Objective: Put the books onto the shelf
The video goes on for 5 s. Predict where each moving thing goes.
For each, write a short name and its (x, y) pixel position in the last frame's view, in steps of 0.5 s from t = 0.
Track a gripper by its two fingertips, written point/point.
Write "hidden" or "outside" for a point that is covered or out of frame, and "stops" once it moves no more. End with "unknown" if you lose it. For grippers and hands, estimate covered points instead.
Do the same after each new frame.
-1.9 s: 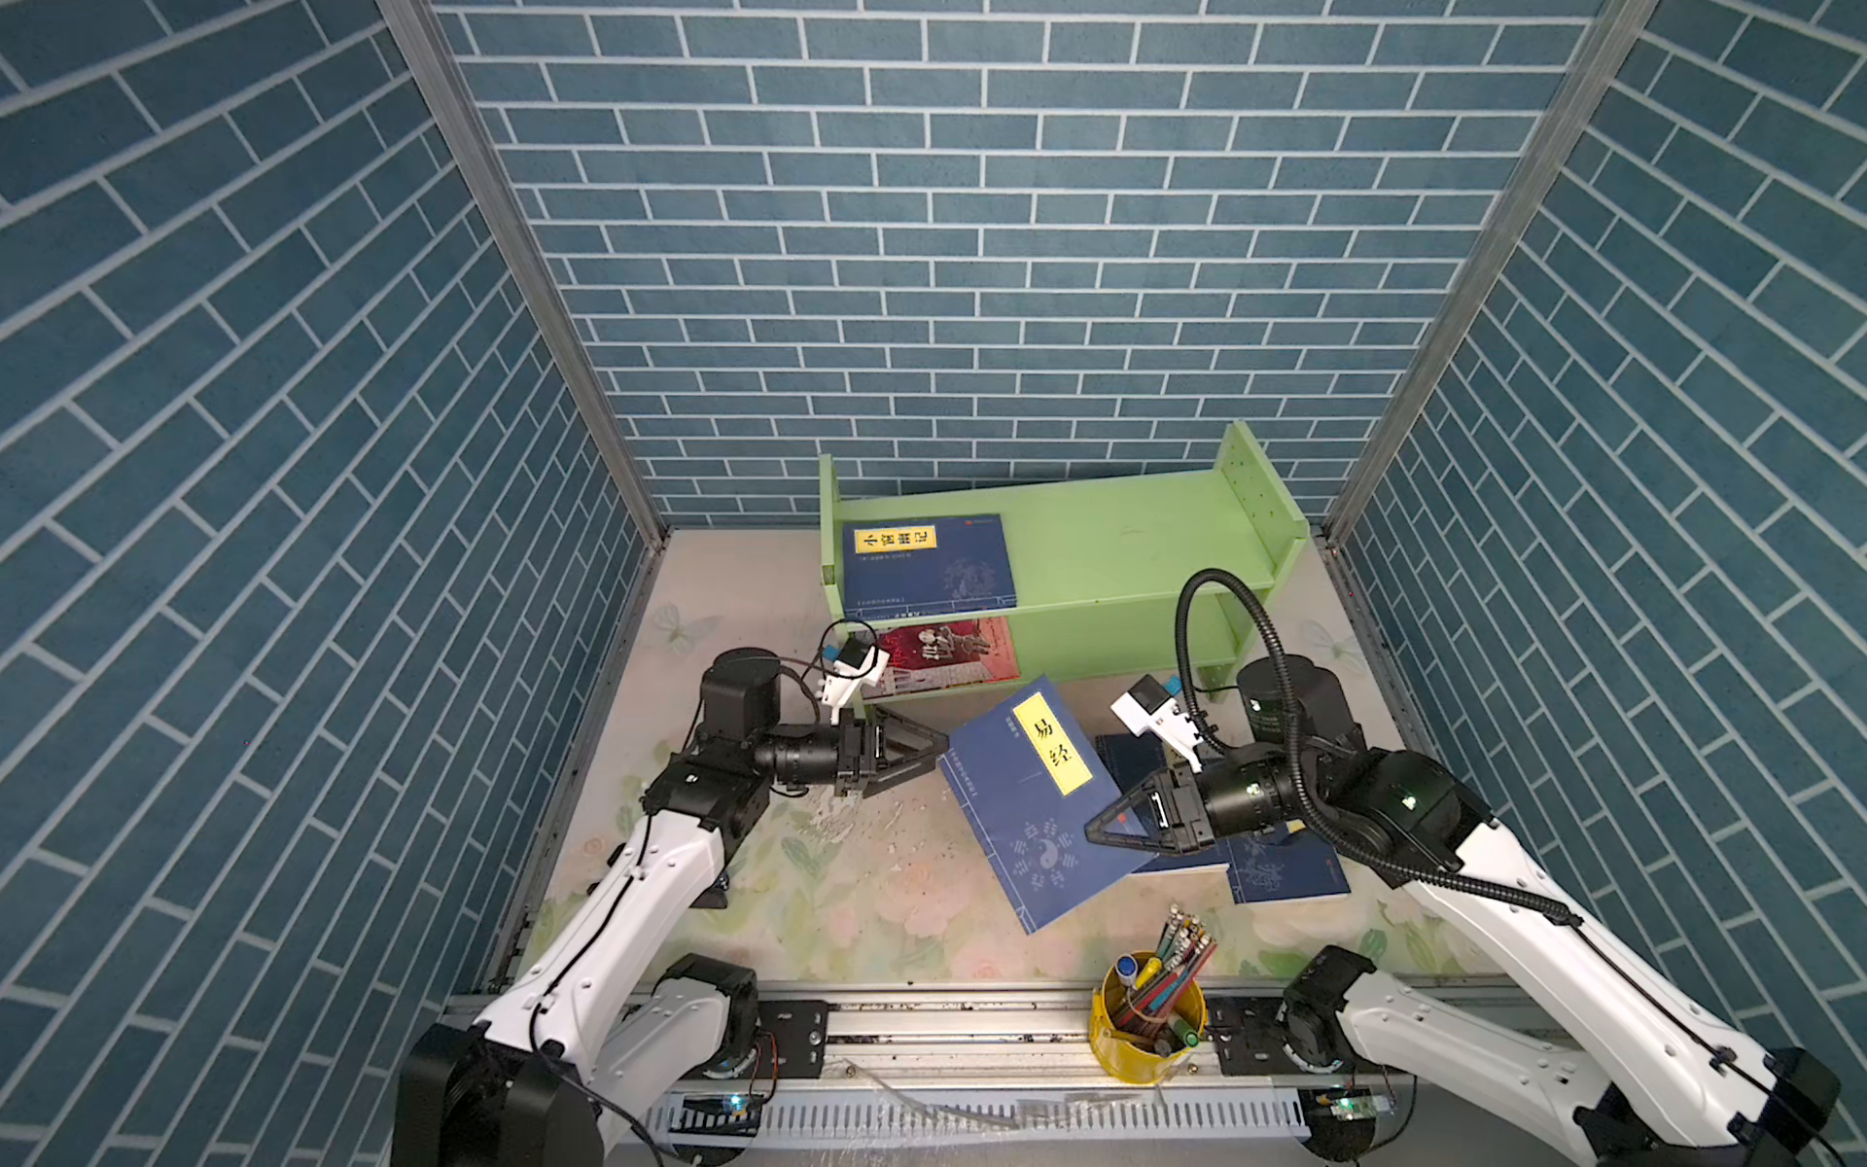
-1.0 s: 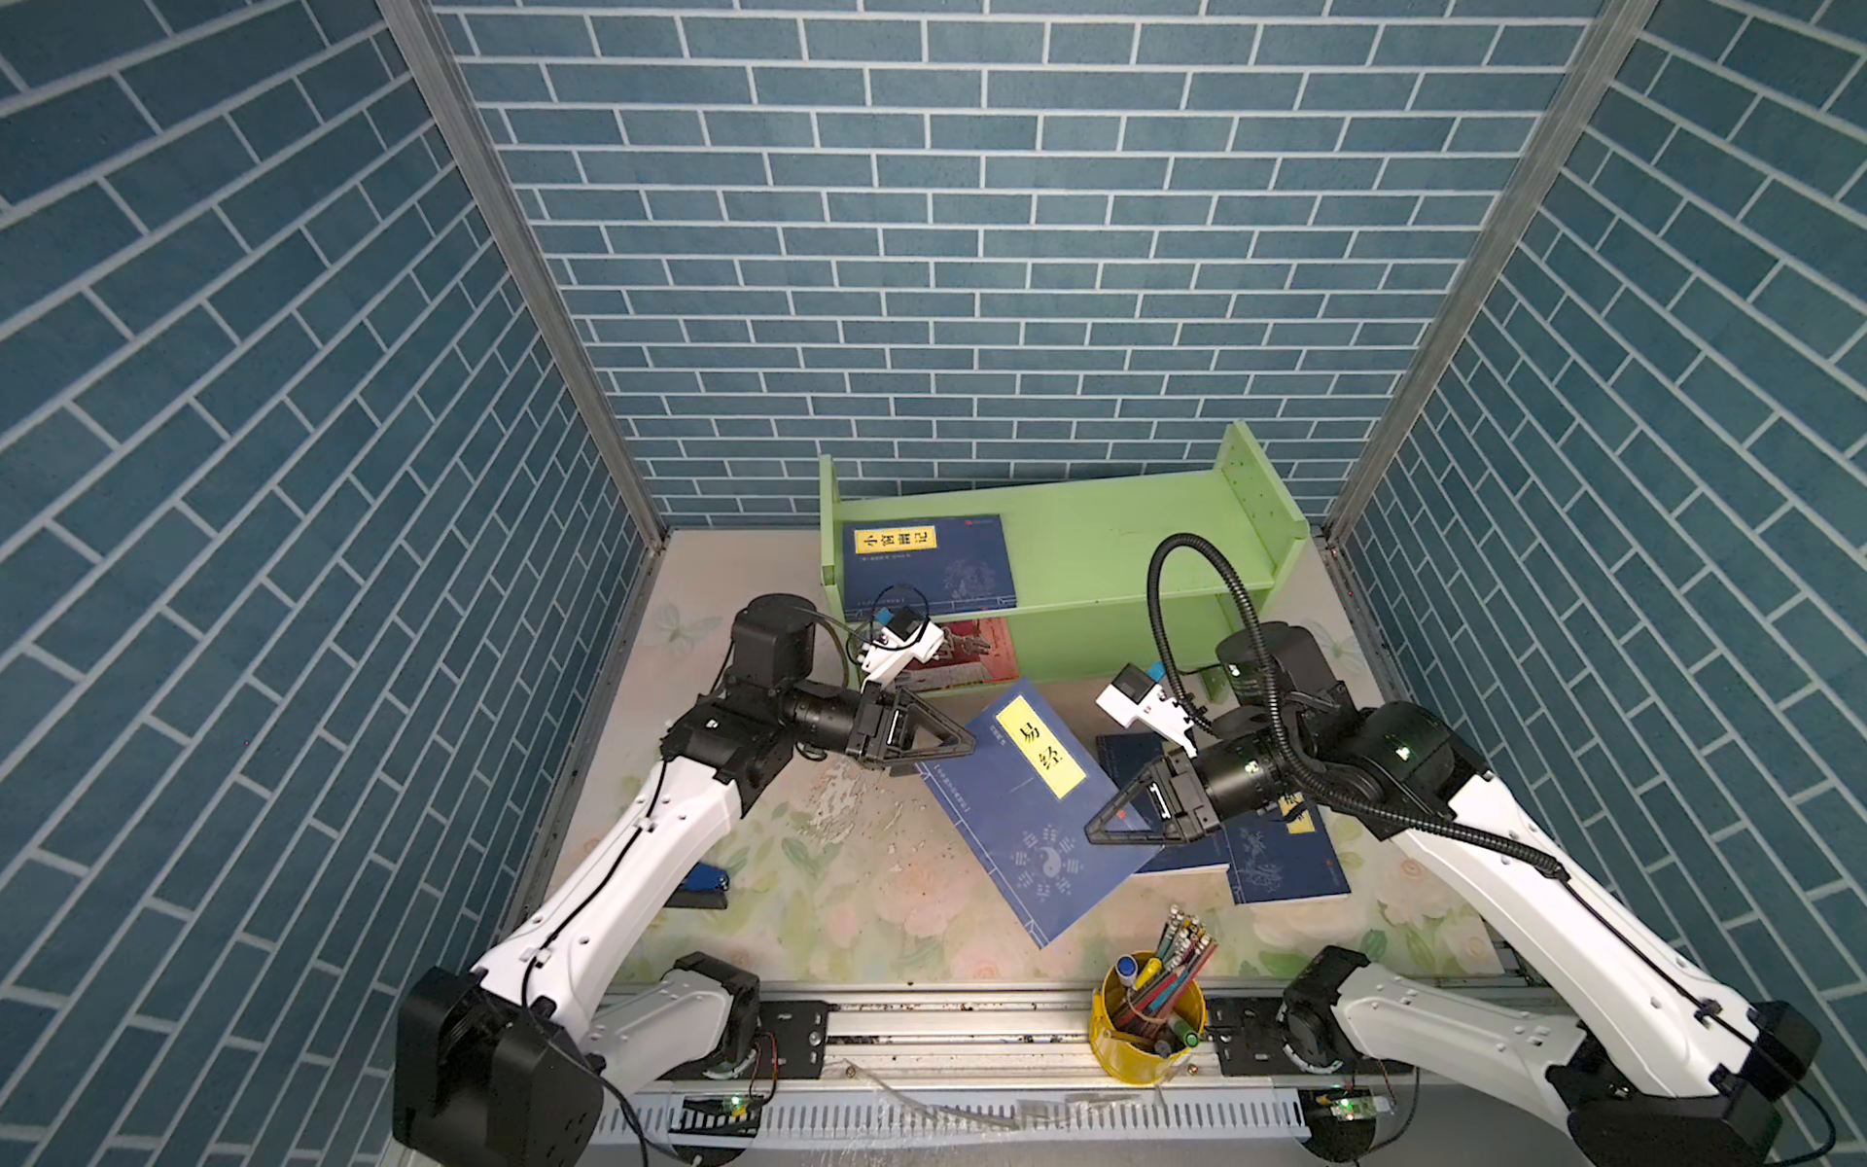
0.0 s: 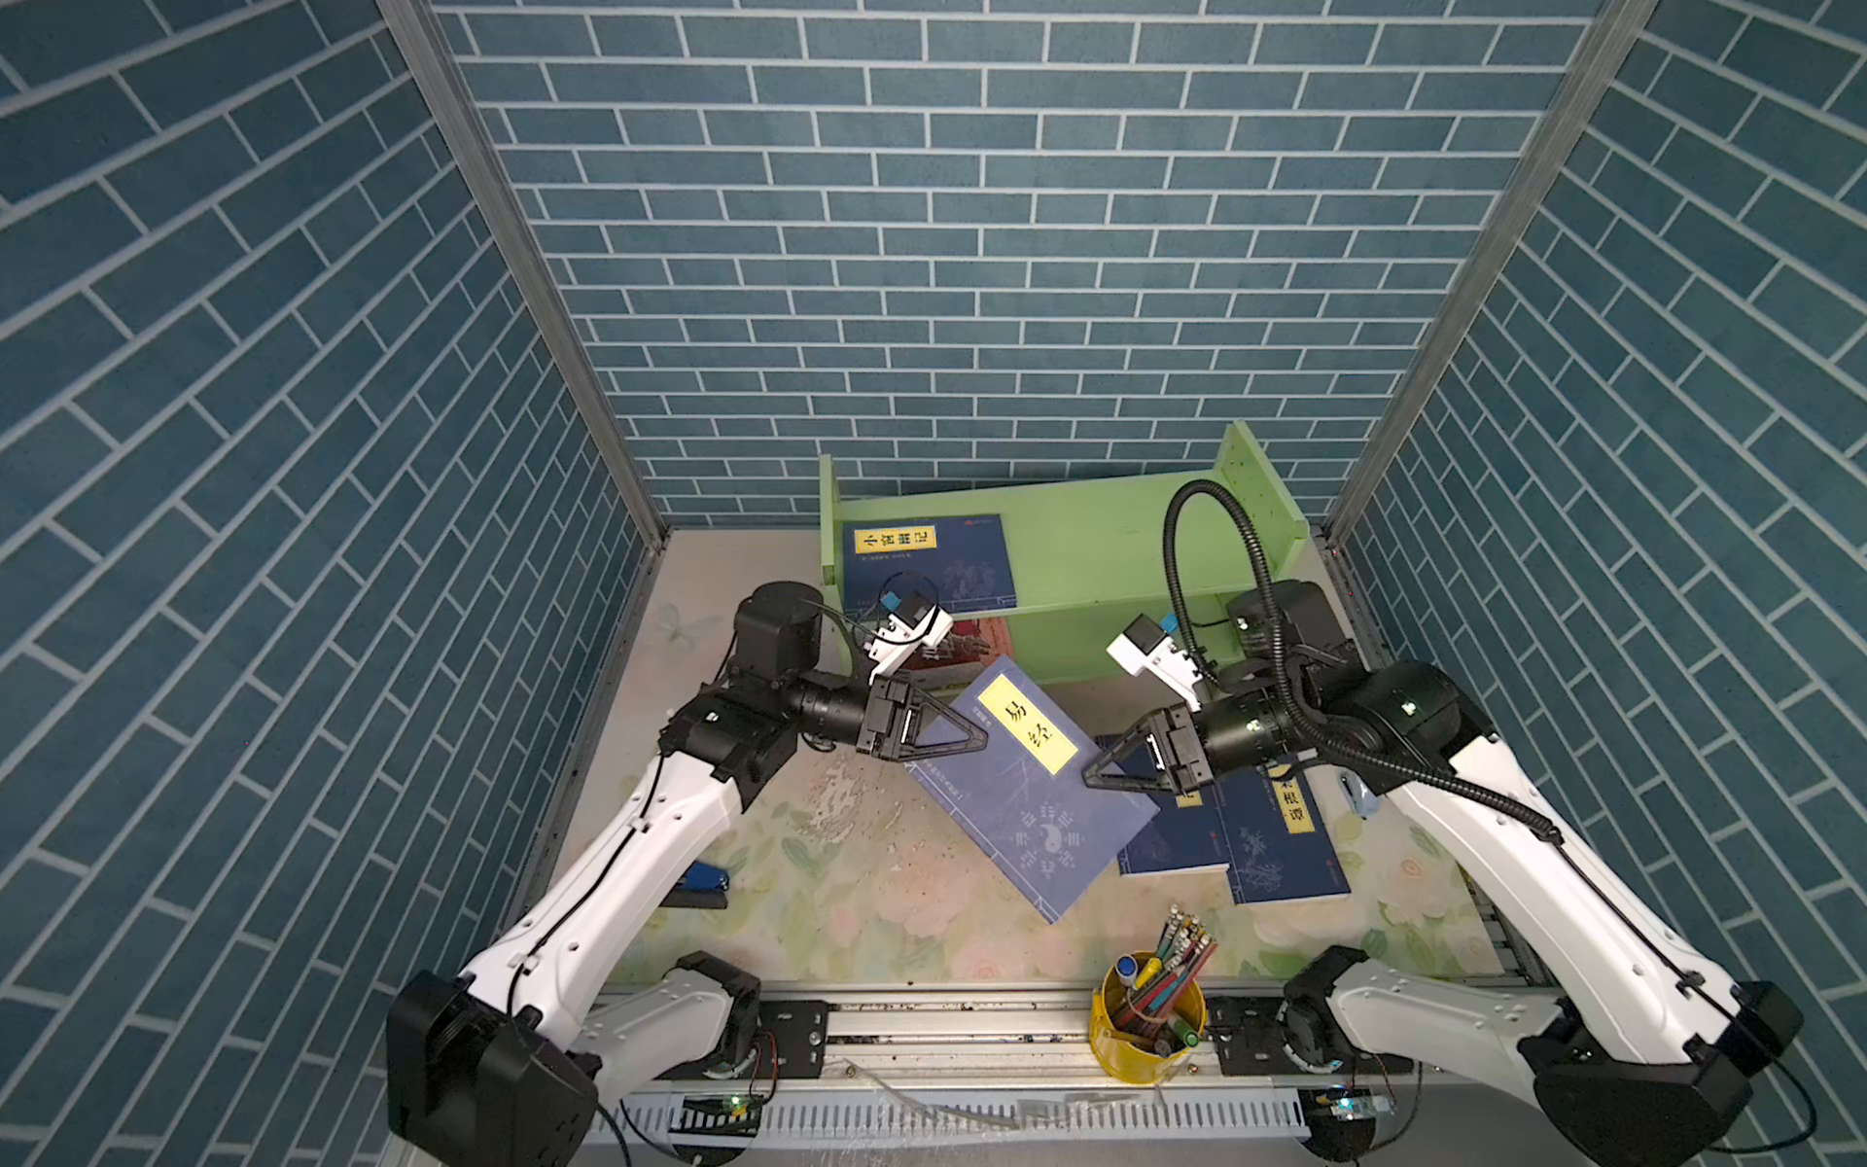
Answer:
blue book with two-character yellow label: (1024, 785) (1009, 705) (979, 610) (951, 534) (951, 531) (951, 531) (953, 529) (996, 524) (983, 530) (955, 530) (943, 540)
robot's left gripper: (984, 740)/(984, 739) (971, 687)/(971, 688) (900, 539)/(902, 536) (894, 532)/(895, 529) (895, 529)/(896, 526) (896, 531)/(897, 527) (879, 558)/(893, 536) (836, 532)/(869, 521) (824, 511)/(863, 504) (830, 510)/(868, 502) (839, 519)/(873, 511)
robot's right gripper: (1087, 777)/(1098, 775) (1164, 643)/(1181, 651) (1165, 607)/(1169, 621) (1082, 583)/(1088, 598) (1038, 571)/(1043, 582) (1013, 557)/(1013, 559) (1011, 550)/(1011, 552) (1065, 542)/(1065, 544) (1040, 550)/(1040, 552) (1004, 532)/(1005, 535) (988, 549)/(990, 552)

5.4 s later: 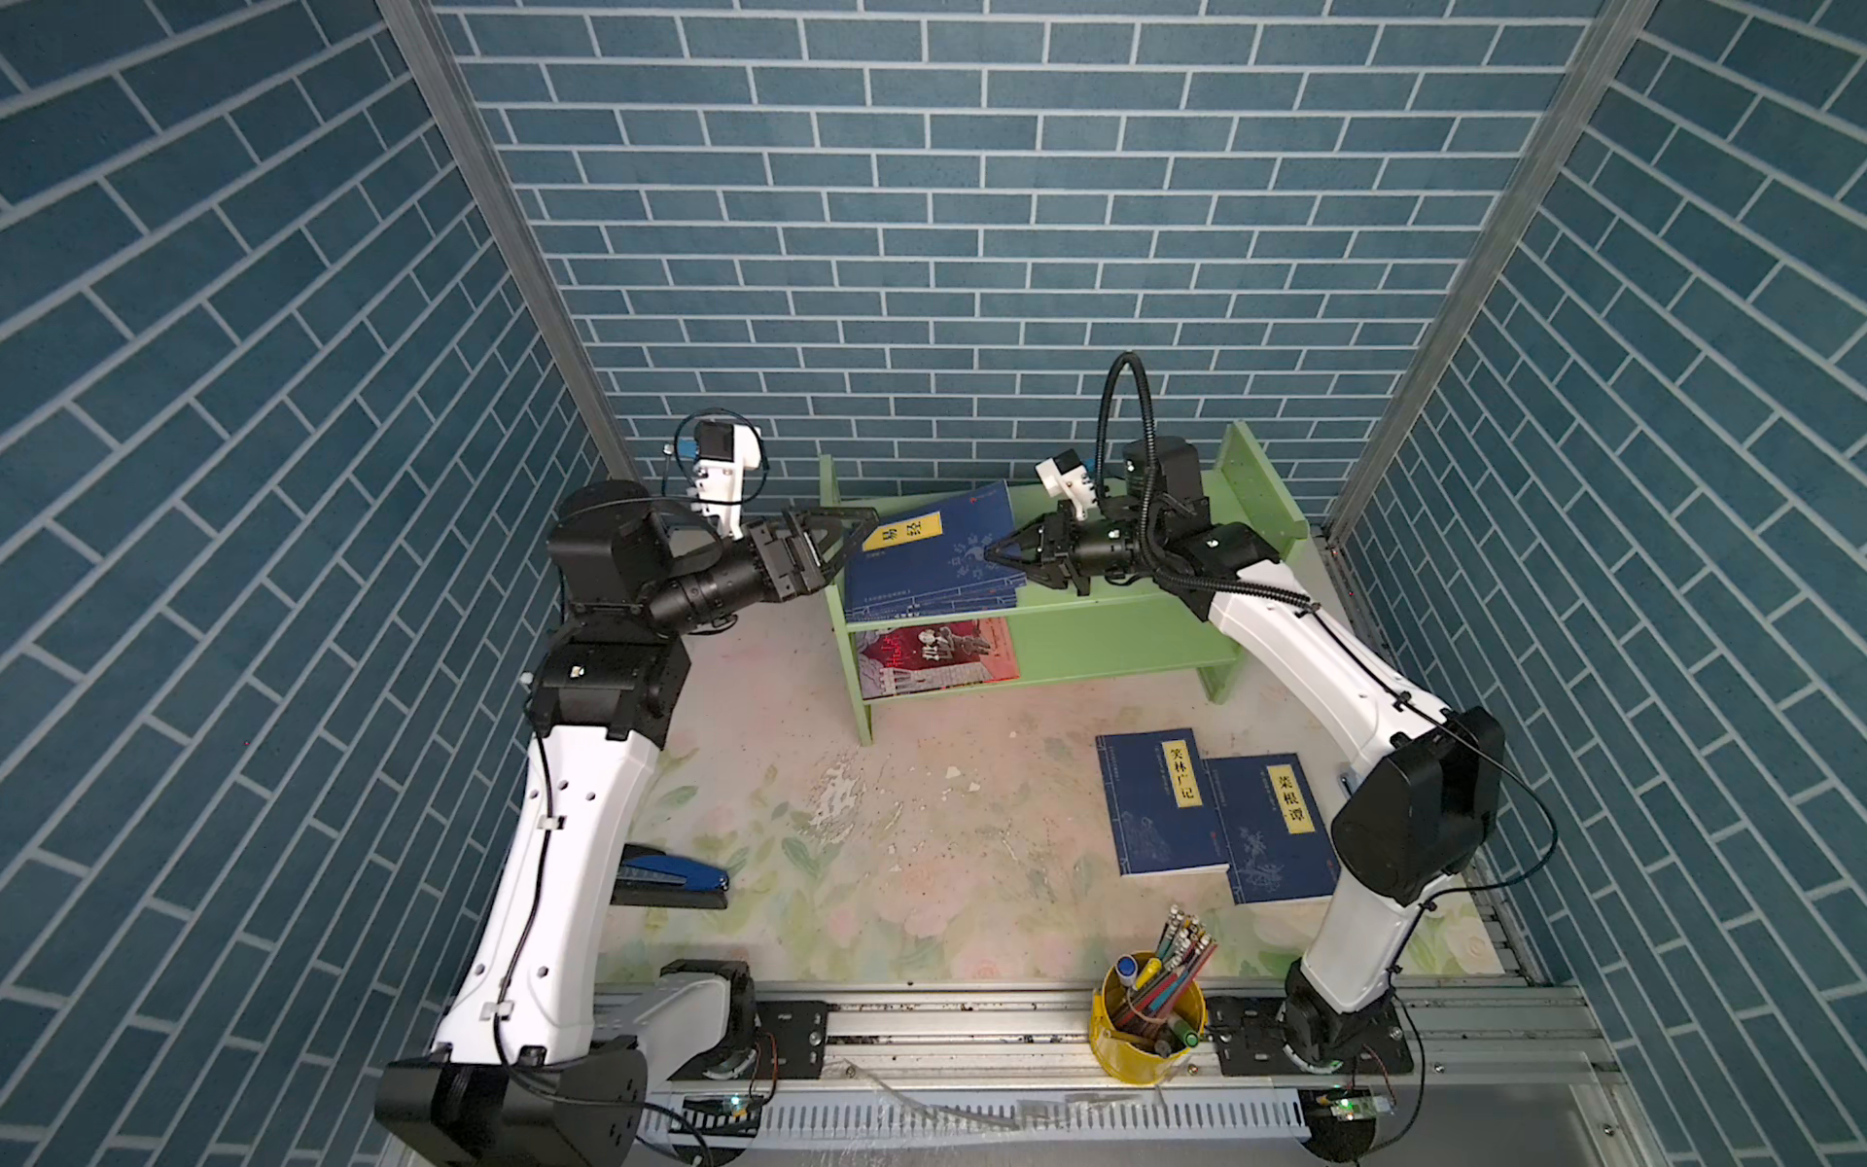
robot's left gripper: (840, 523)/(874, 515) (842, 526)/(875, 518) (843, 529)/(875, 522) (842, 533)/(875, 526) (840, 538)/(876, 538) (811, 591)/(868, 619) (791, 636)/(853, 674) (792, 629)/(855, 666) (791, 608)/(853, 639) stops
robot's right gripper: (985, 555)/(988, 558) (981, 556)/(983, 559) (978, 559)/(980, 562) (976, 560)/(991, 574) (987, 558)/(1010, 570) (999, 550)/(1023, 559) (997, 552)/(1016, 560) (994, 555)/(1007, 561) (1004, 554)/(1020, 559) (1018, 610)/(1022, 611) (983, 626)/(987, 626)

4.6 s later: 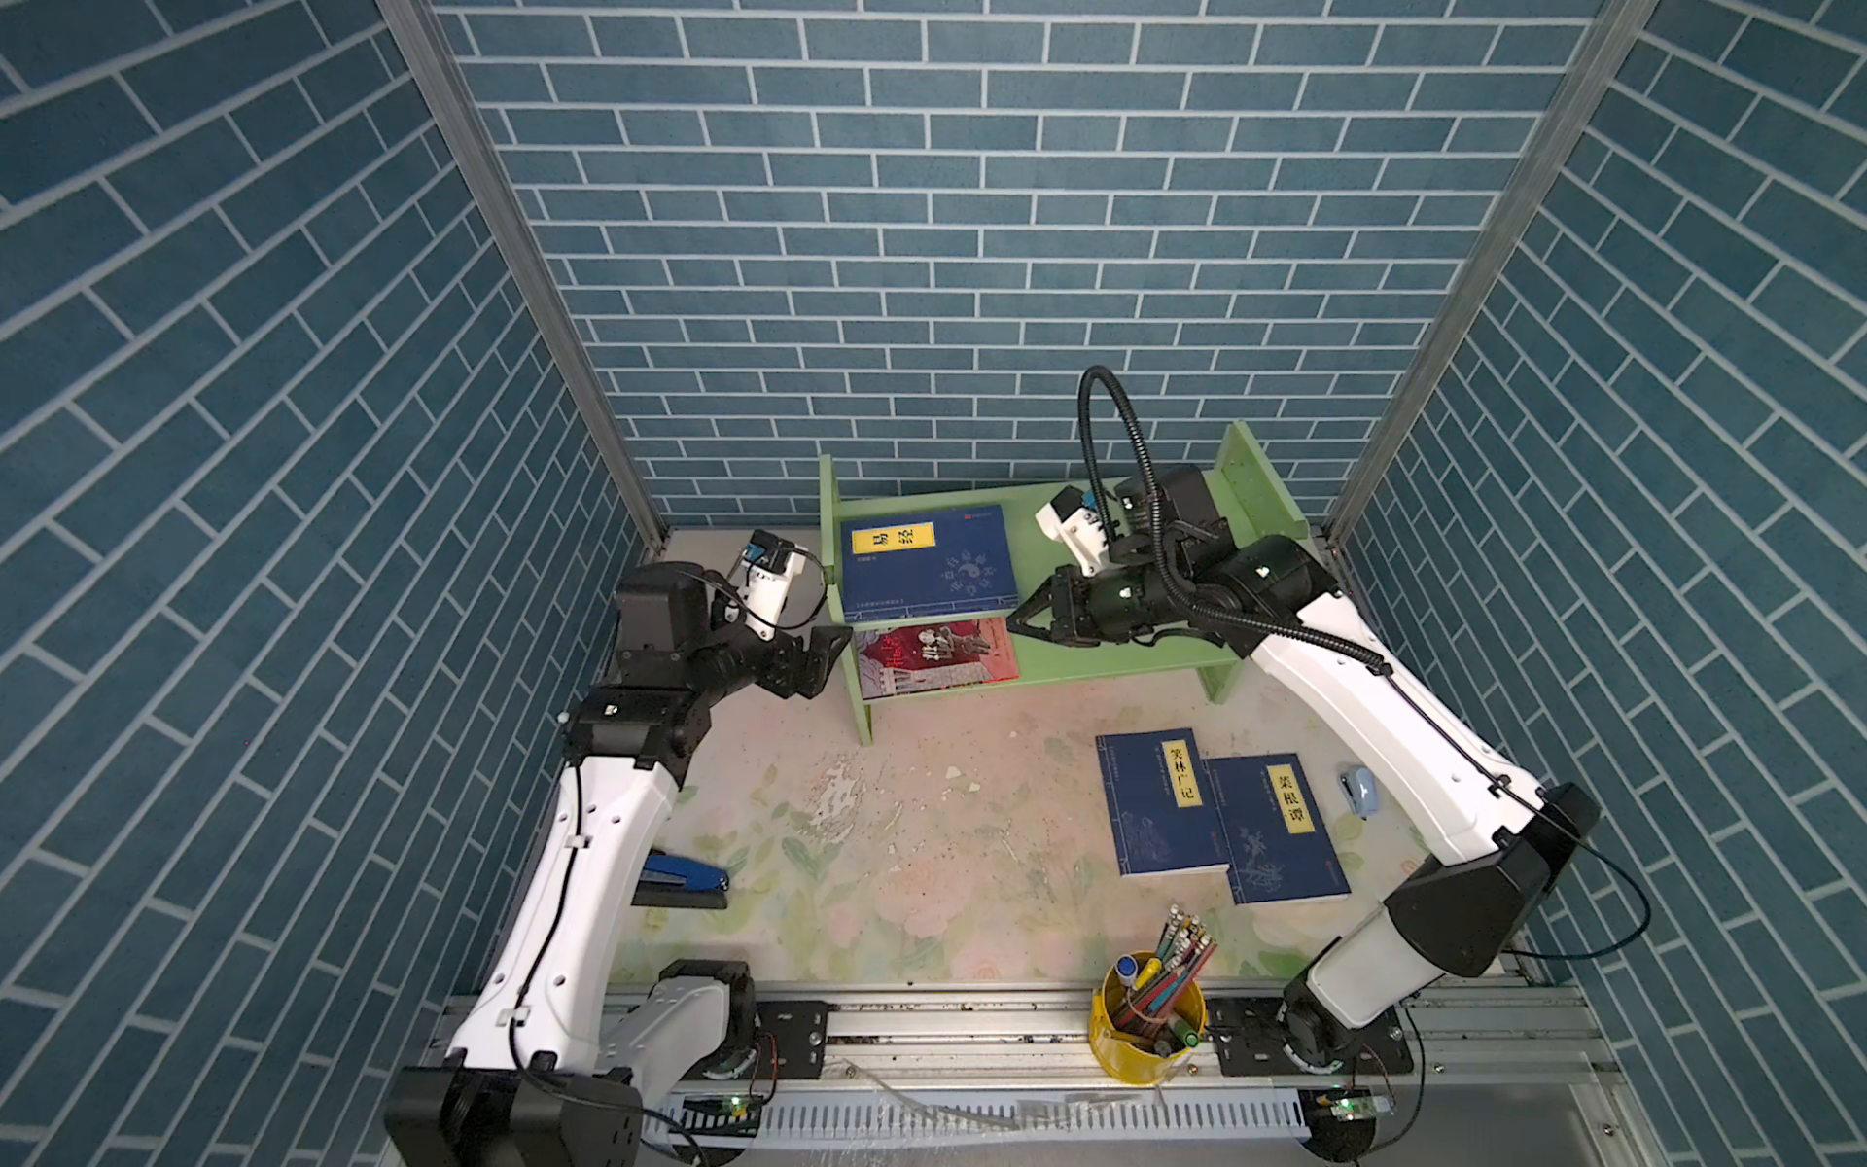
robot's left gripper: (787, 601)/(849, 632) (788, 598)/(850, 628) (788, 596)/(850, 626) (789, 596)/(849, 625) (788, 593)/(849, 621) (786, 592)/(847, 620) (781, 604)/(844, 630) (805, 664)/(865, 702) (837, 701)/(885, 727) (853, 717)/(892, 745) (837, 696)/(884, 728)
robot's right gripper: (1008, 624)/(1012, 624) (977, 627)/(981, 627) (960, 631)/(964, 632) (951, 622)/(955, 622) (948, 622)/(952, 623) (946, 624)/(953, 625) (972, 603)/(990, 604) (1126, 680)/(1160, 683) (1202, 764)/(1237, 783) (1211, 776)/(1242, 800) (1190, 771)/(1219, 792)

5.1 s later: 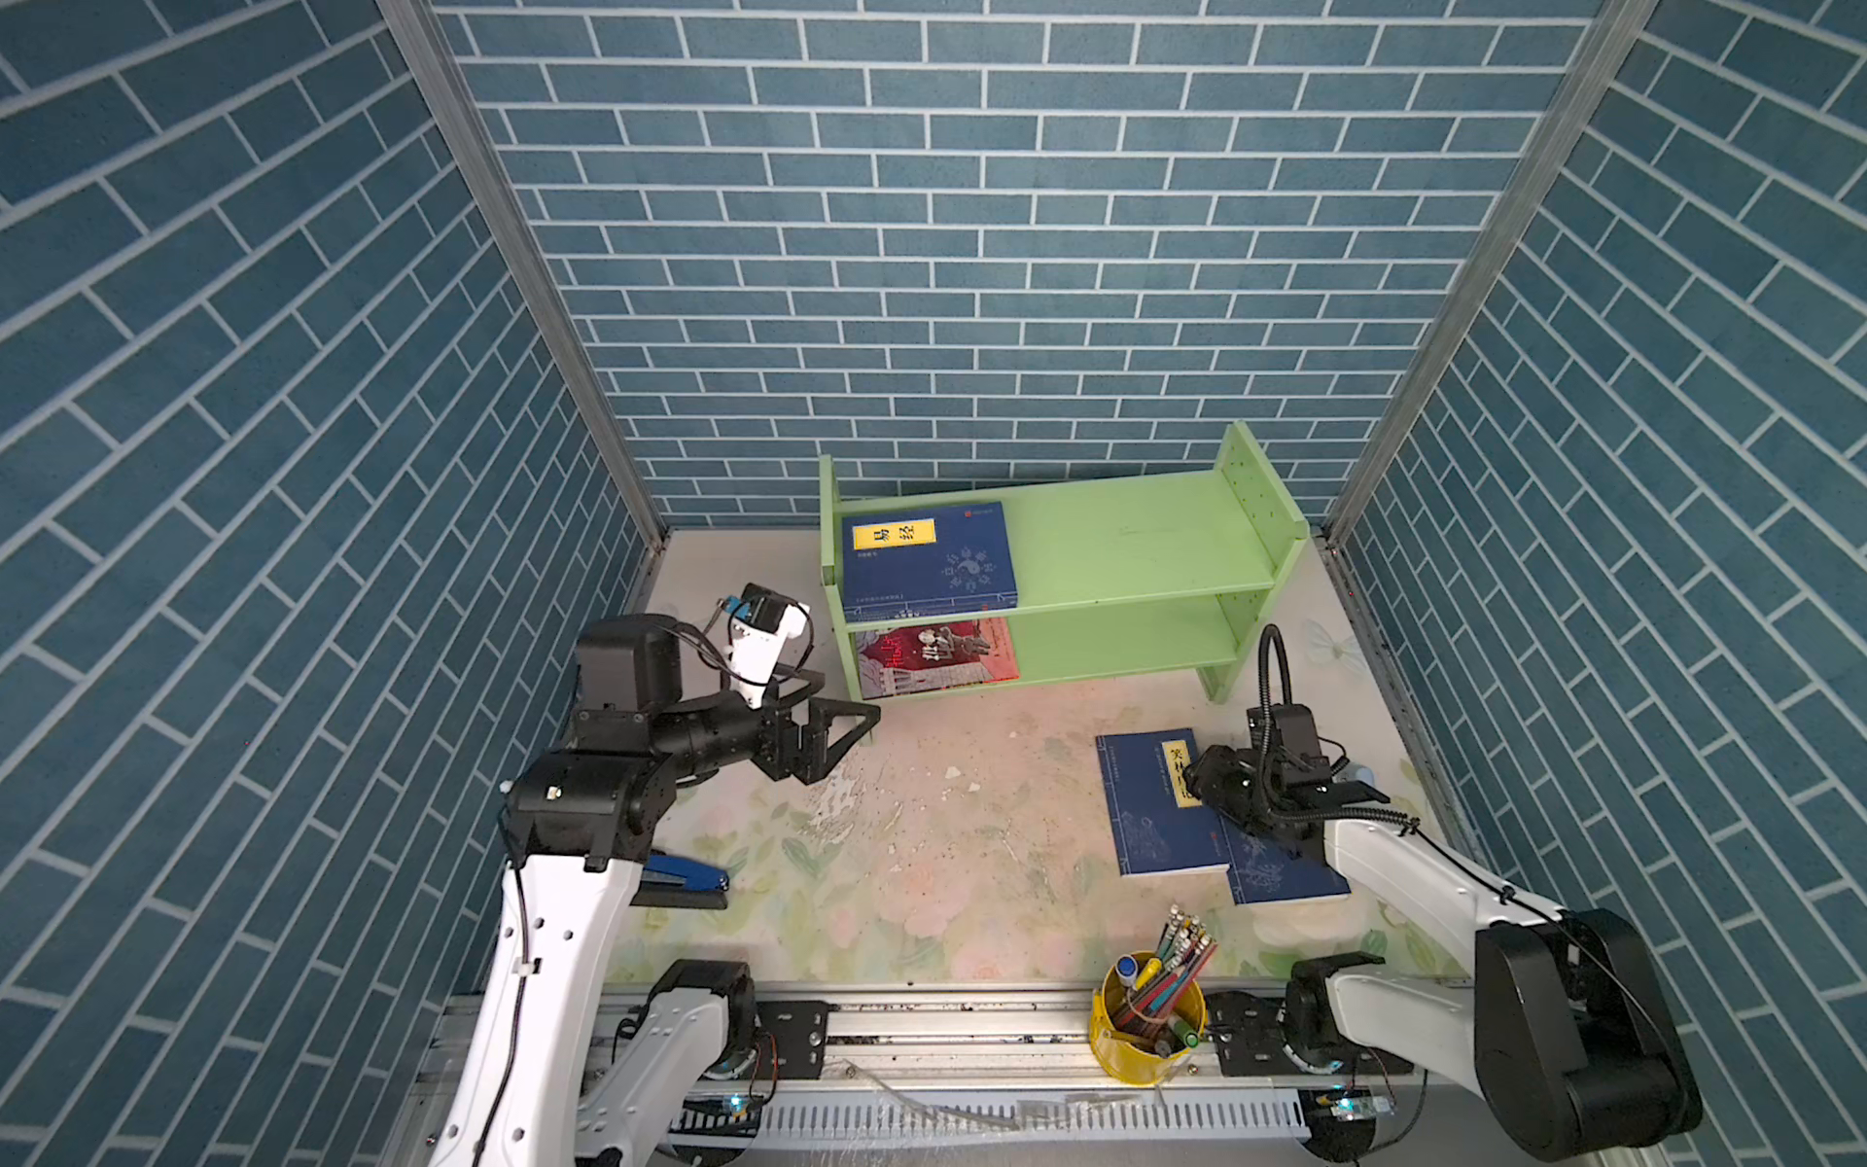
blue book with four-character yellow label: (1161, 799) (1152, 799) (1141, 800) (1100, 802) (1079, 802) (1079, 802) (1064, 802) (1019, 813) (988, 823) stops
robot's left gripper: (826, 680)/(878, 713) (805, 652)/(865, 678) (816, 680)/(872, 696) (838, 735)/(885, 735) (877, 778)/(920, 783) (909, 797)/(950, 812) (900, 813)/(945, 825) (894, 808)/(941, 818) (889, 828)/(938, 834) (894, 845)/(942, 847) (916, 852)/(959, 856)
robot's right gripper: (1186, 772)/(1215, 794) (1173, 773)/(1201, 791) (1166, 778)/(1193, 795) (1119, 794)/(1147, 806) (1111, 798)/(1139, 811) (1108, 782)/(1137, 794) (1085, 778)/(1114, 785) (1039, 793)/(1067, 795) (1010, 819)/(1038, 820) stops

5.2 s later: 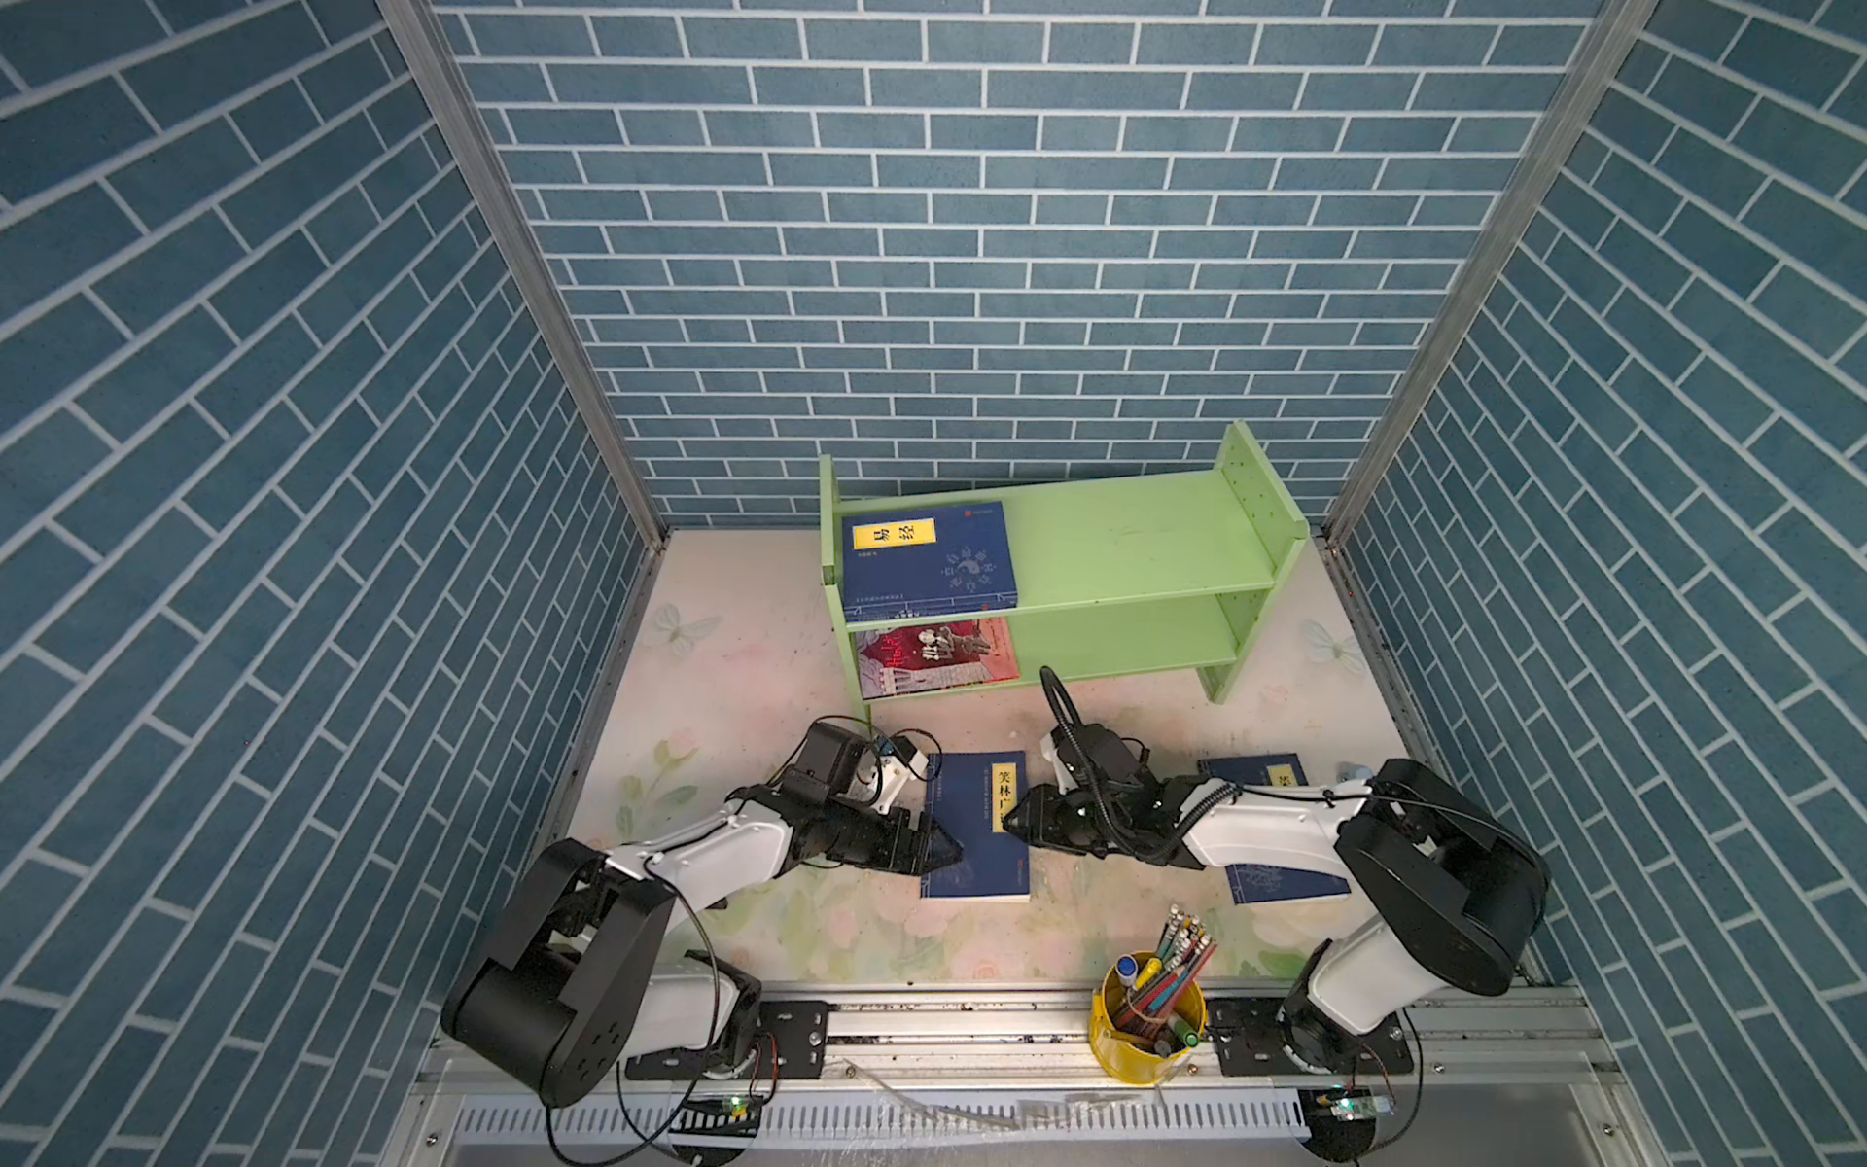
blue book with four-character yellow label: (974, 823) (974, 826) (971, 826) (969, 824) (969, 820) (976, 819) (983, 817) (986, 809) (986, 795) (985, 781) (976, 775)
robot's left gripper: (918, 852)/(961, 857) (918, 852)/(961, 857) (917, 852)/(960, 857) (914, 851)/(956, 853) (917, 848)/(959, 850) (915, 848)/(957, 851) (905, 811)/(948, 819) (889, 799)/(927, 802) (910, 790)/(935, 785) (928, 753)/(941, 742) (940, 735)/(941, 734)
robot's right gripper: (1004, 826)/(1026, 832) (1010, 836)/(1023, 840) (1008, 838)/(1020, 843) (1014, 843)/(1032, 849) (997, 826)/(1012, 834) (998, 828)/(1001, 829) (997, 821)/(999, 823) (1025, 816)/(1028, 817) (1024, 785)/(1026, 786) (1018, 774)/(1019, 775) (1016, 771)/(1018, 771)

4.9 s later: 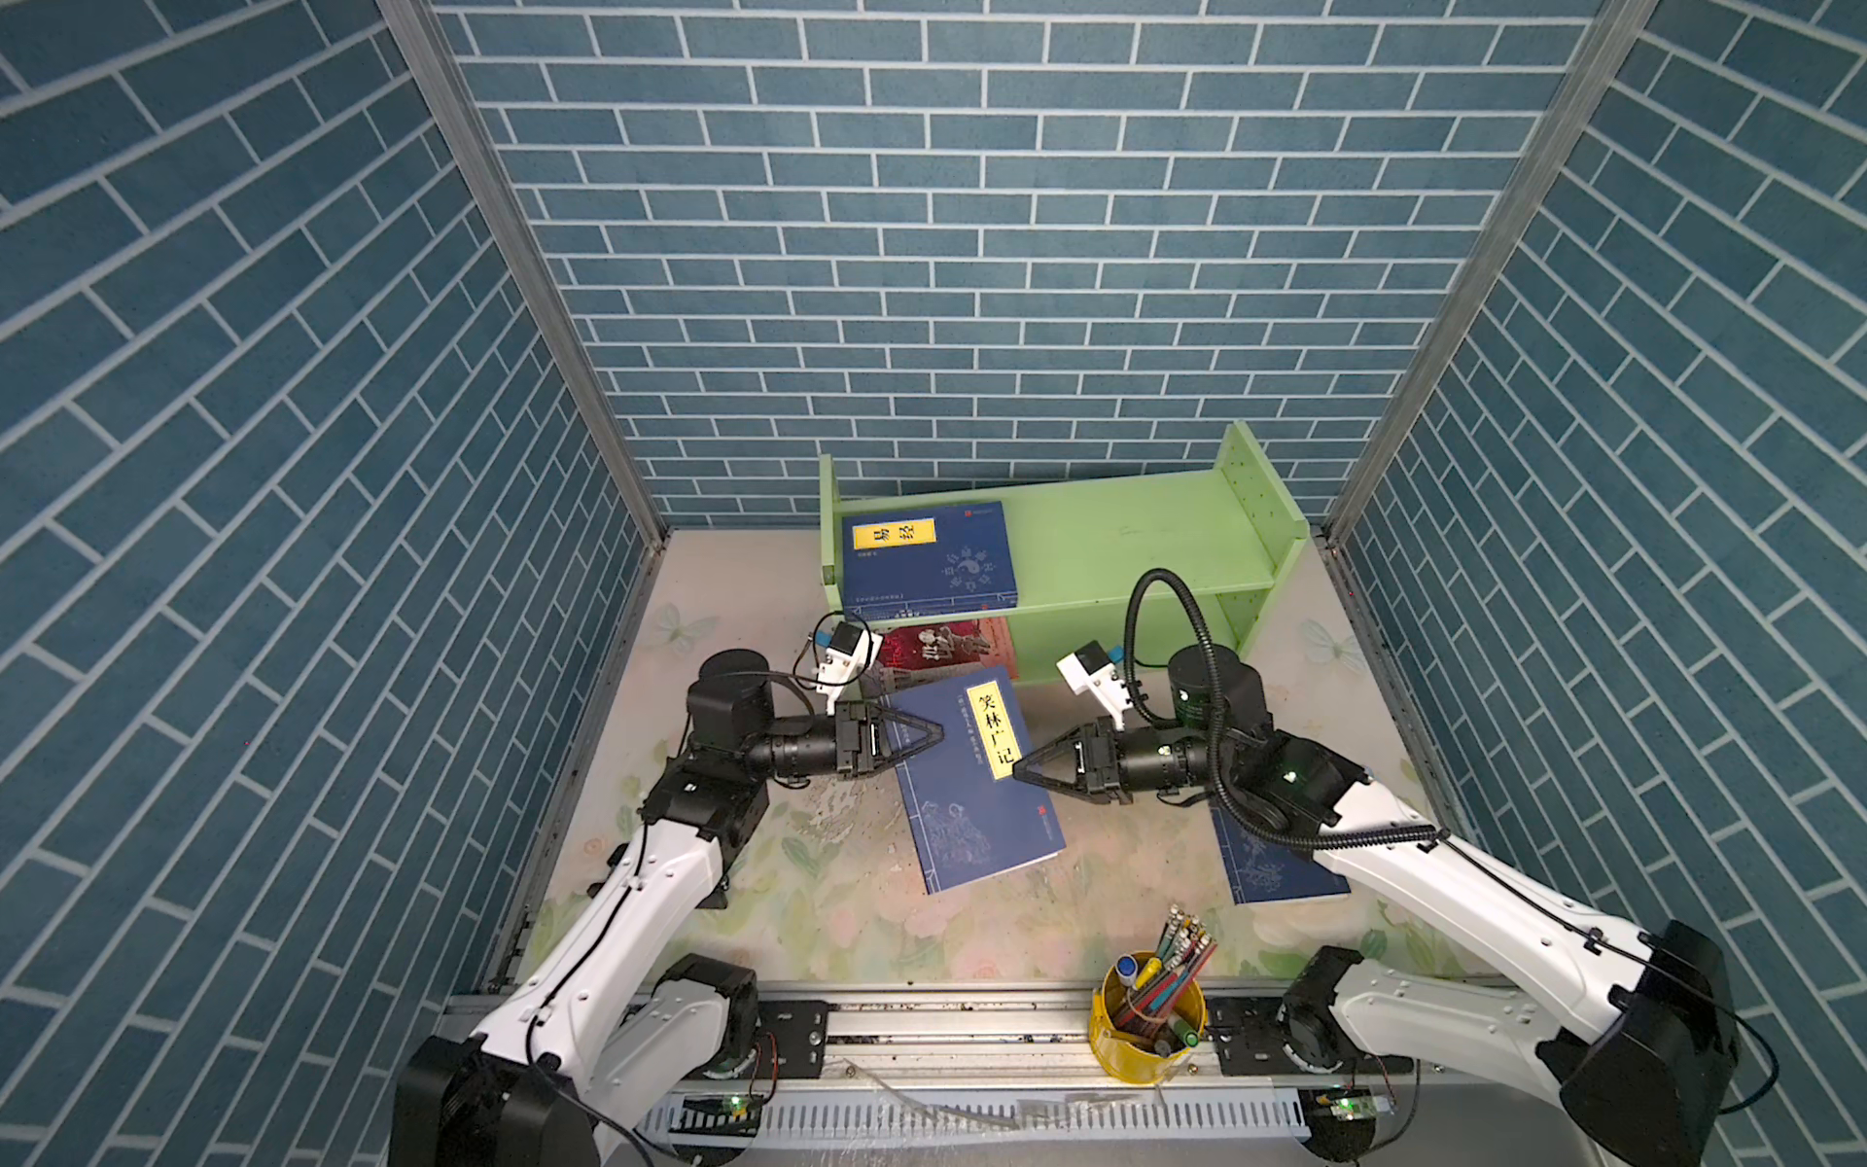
blue book with four-character yellow label: (977, 779) (971, 750) (961, 644) (924, 533) (917, 503) (919, 507) (918, 518) (941, 538) (974, 571) (975, 595) (969, 604)
robot's left gripper: (940, 736)/(942, 733) (940, 706)/(941, 706) (936, 602)/(938, 603) (876, 489)/(878, 486) (876, 484)/(878, 482) (877, 481)/(878, 478) (875, 498)/(876, 494) (873, 537)/(882, 520) (886, 556)/(895, 545) (903, 585)/(909, 579) (912, 595)/(913, 594)
robot's right gripper: (1016, 771)/(1018, 771) (1038, 742)/(1052, 747) (1128, 662)/(1154, 668) (1082, 609)/(1102, 622) (998, 583)/(1008, 594) (977, 571)/(982, 580) (961, 565)/(962, 568) (970, 579)/(971, 580) (1034, 602)/(1034, 603) (1033, 627)/(1032, 628) (1029, 621)/(1028, 622)

